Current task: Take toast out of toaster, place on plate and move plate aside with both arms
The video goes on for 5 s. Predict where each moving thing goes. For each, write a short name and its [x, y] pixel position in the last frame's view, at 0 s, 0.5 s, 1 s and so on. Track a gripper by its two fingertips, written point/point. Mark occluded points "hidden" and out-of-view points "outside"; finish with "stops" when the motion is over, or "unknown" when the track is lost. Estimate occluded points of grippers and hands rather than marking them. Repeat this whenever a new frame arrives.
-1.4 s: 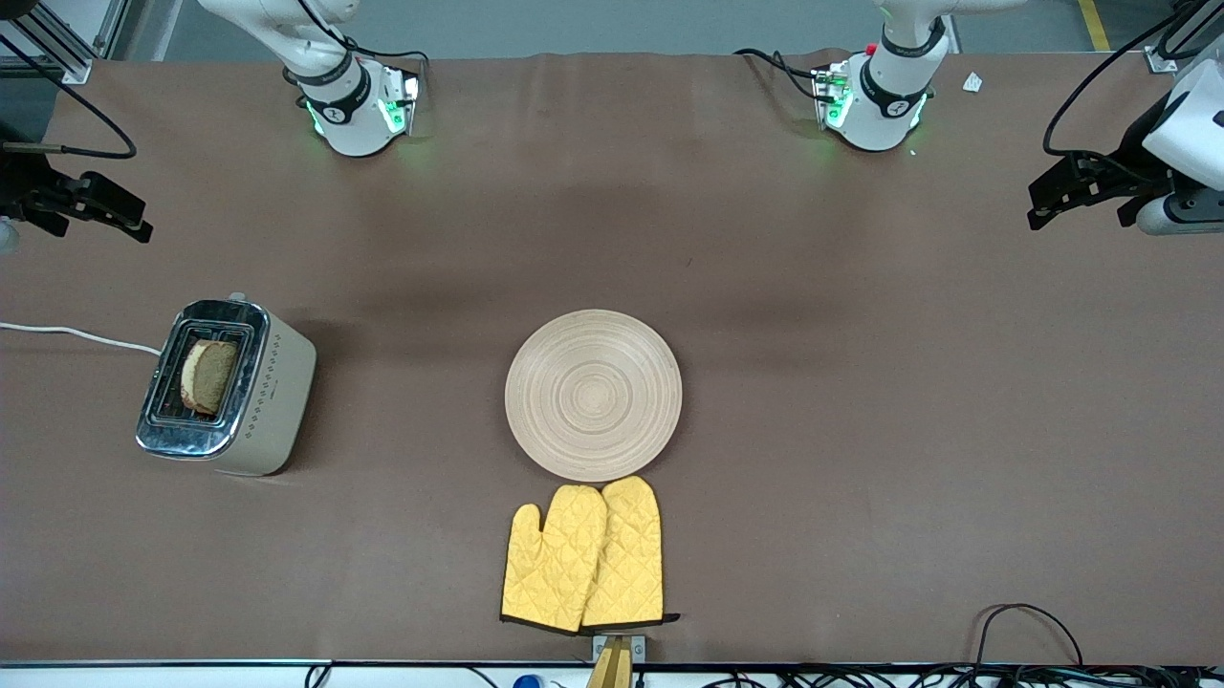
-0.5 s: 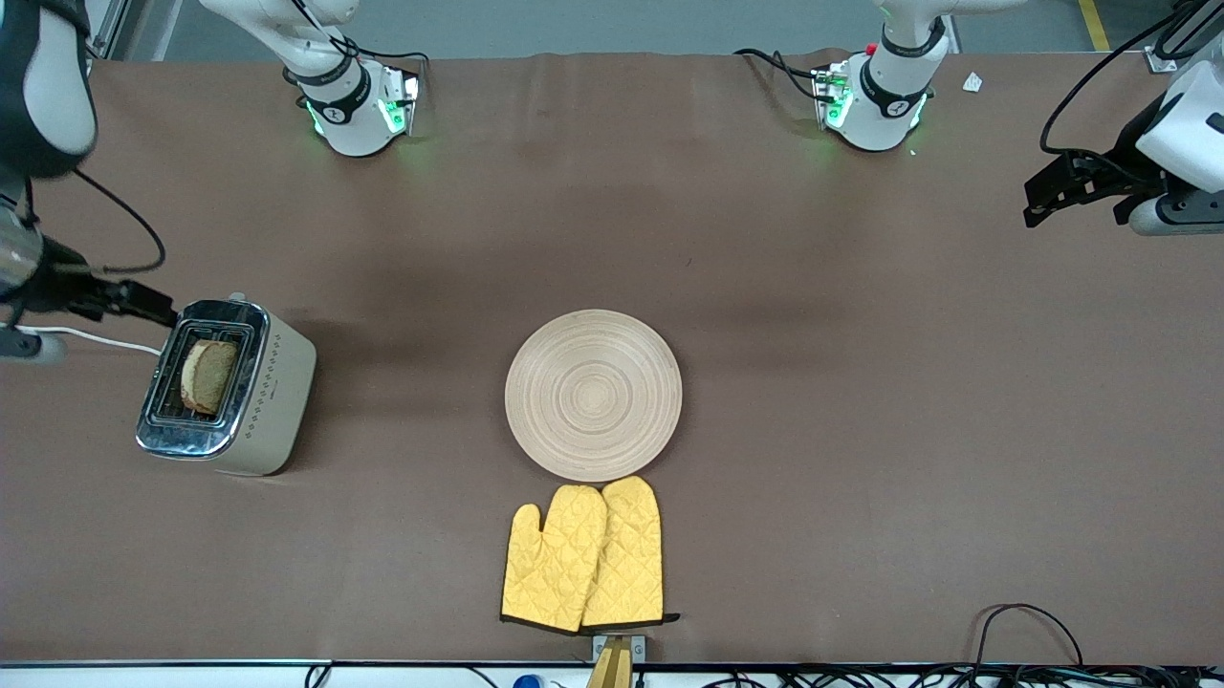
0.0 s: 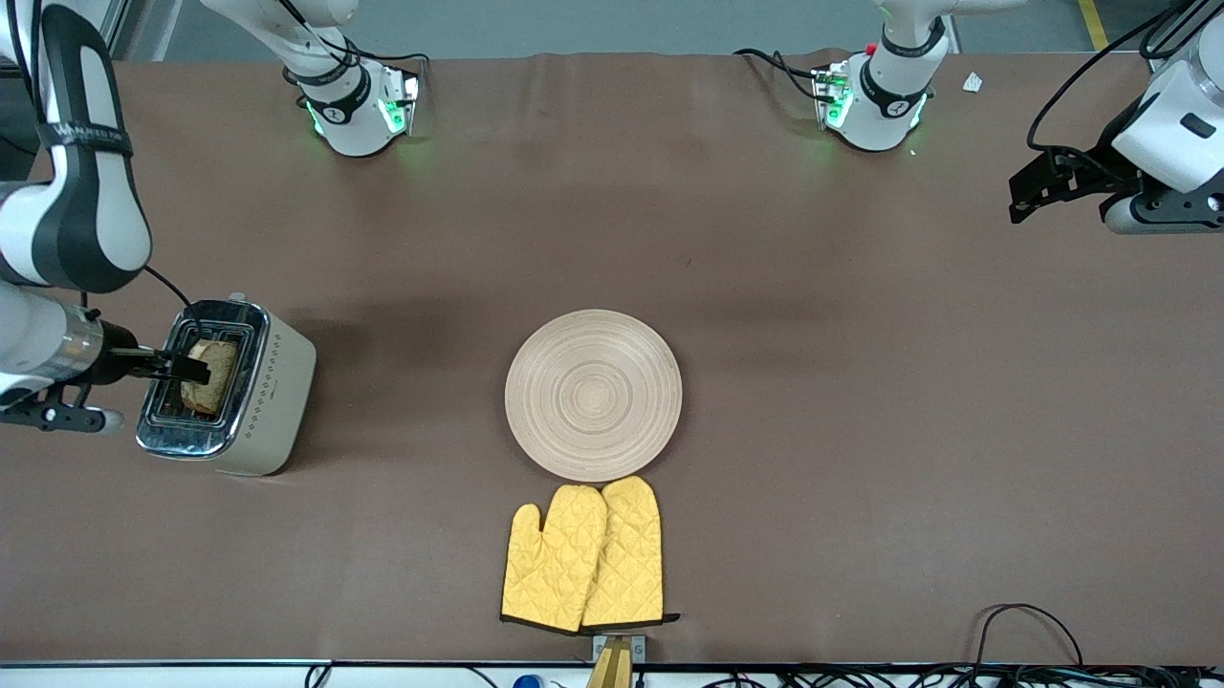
slice of toast: [208, 376] [205, 373] [201, 370] [197, 367] [383, 386] [542, 402] [591, 397] [570, 396] [555, 399] stops
robot's left gripper: [1015, 217]/[1097, 216] [1017, 219]/[1099, 218] [1014, 226]/[1095, 225] [1023, 229]/[1104, 227] [1027, 230]/[1109, 228] [1039, 235]/[1121, 231] [1040, 238]/[1121, 234] [1039, 239]/[1120, 235] [1037, 240]/[1118, 236] [997, 251]/[1072, 251] [892, 314]/[943, 317]
robot's right gripper: [141, 370]/[202, 377] [169, 373]/[214, 378] [201, 372]/[208, 372] [167, 347]/[173, 347] [412, 340]/[416, 341] [529, 394]/[533, 395] [589, 378]/[592, 378] [522, 390]/[533, 389] [494, 346]/[535, 339] [240, 321]/[298, 319] [9, 219]/[92, 229]

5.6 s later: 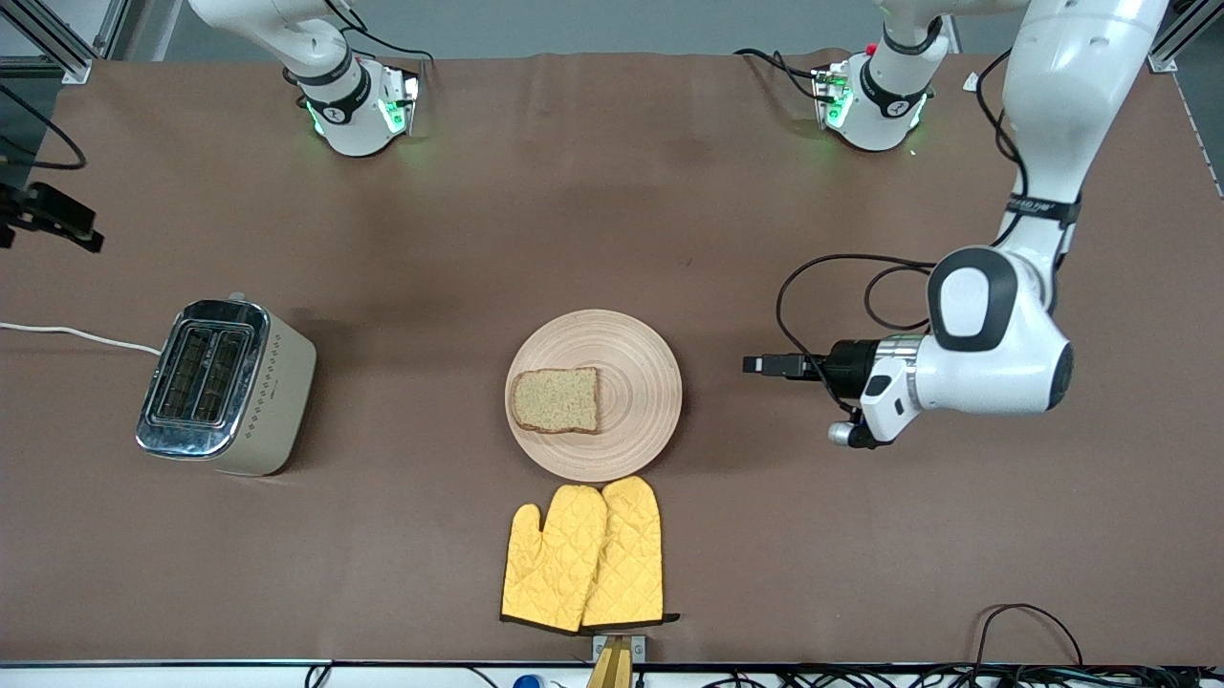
slice of toast: [555, 399] [555, 399] [555, 399] [555, 399] [555, 399] [562, 403] [652, 425] [740, 441] [825, 448] [852, 446] [855, 442]
round wooden plate: [593, 394] [593, 394] [593, 394] [593, 394] [593, 394] [600, 397] [693, 418] [781, 432] [864, 438] [888, 434] [890, 431]
robot's left gripper: [747, 363]/[779, 365] [712, 382]/[729, 390] [681, 386]/[692, 395] [668, 387]/[678, 395] [666, 388]/[670, 391] [675, 394]/[677, 395] [760, 405]/[760, 407] [907, 425]/[908, 426] [978, 419]/[978, 420] [961, 411]/[961, 412] [959, 405]/[959, 408]
robot's right gripper: [9, 237]/[93, 242] [34, 244]/[116, 245] stops

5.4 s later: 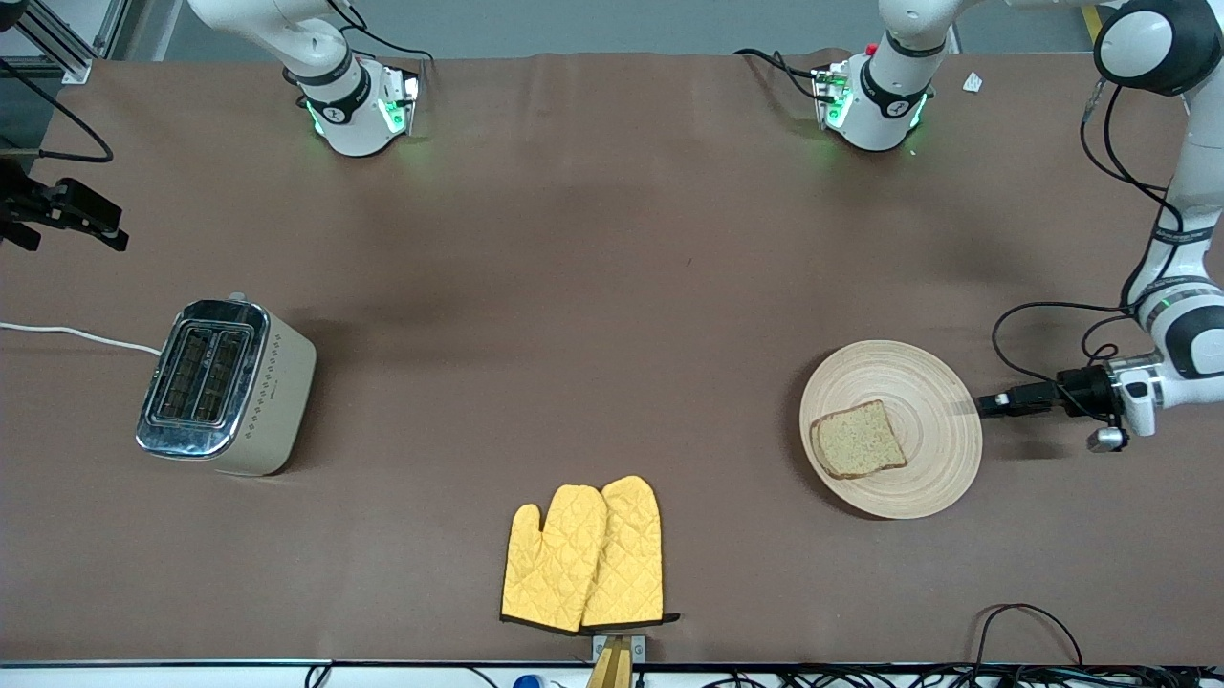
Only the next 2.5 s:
robot's left gripper: [982, 406]/[982, 413] [1057, 424]/[1066, 433] [1081, 421]/[1106, 425] [1062, 391]/[1107, 390] [1022, 342]/[1094, 334] [1036, 270]/[1116, 262]

